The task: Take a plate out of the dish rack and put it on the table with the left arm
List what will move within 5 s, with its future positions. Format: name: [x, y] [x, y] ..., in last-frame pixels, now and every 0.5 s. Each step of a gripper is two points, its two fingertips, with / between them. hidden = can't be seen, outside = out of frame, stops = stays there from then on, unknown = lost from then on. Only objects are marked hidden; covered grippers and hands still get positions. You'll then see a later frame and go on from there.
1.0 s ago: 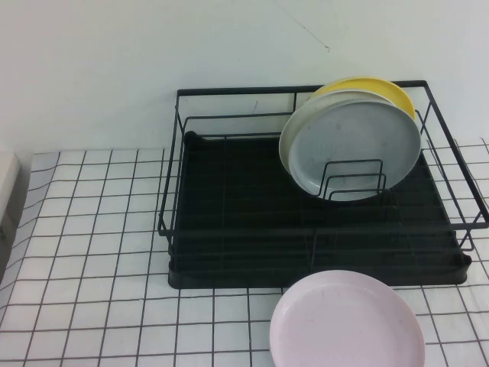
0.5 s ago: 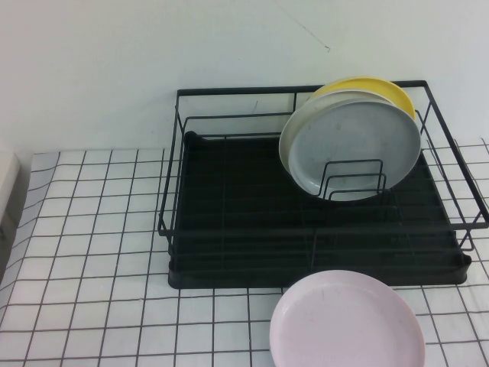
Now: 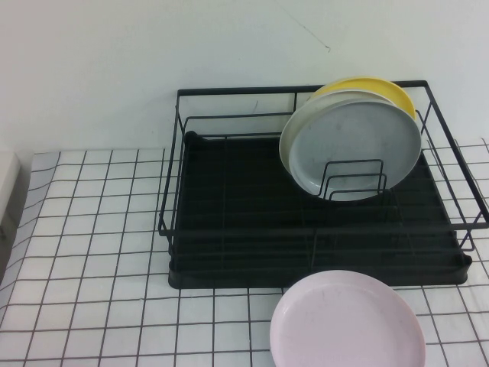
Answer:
gray plate: [355, 151] [355, 151] [355, 151] [355, 151] [355, 151] [355, 151] [355, 151] [355, 151] [356, 141] [358, 124] [360, 107]
robot's left gripper: outside outside outside outside outside [81, 94]/[81, 94] [267, 118]/[267, 118] [304, 128]/[317, 152] [305, 120]/[317, 139] [313, 124]/[315, 127] [315, 72]/[317, 74]

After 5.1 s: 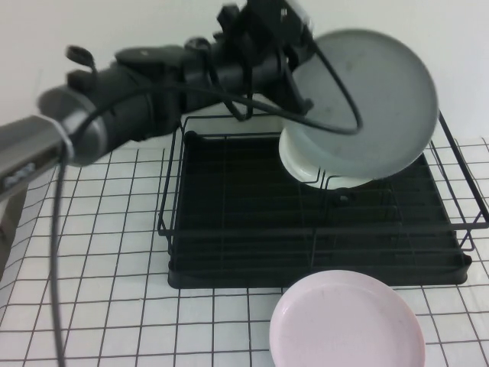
gray plate: [361, 104] [373, 153] [357, 279] [357, 310] [344, 314] [349, 336] stops
robot's left gripper: [317, 48]/[318, 49] outside [291, 213]/[292, 213] [298, 264]/[298, 264] [290, 273]/[294, 275] [282, 266]/[300, 276] [264, 176]/[264, 177] [255, 158]/[255, 158] [111, 163]/[111, 163] [8, 325]/[9, 325] [11, 355]/[11, 355]

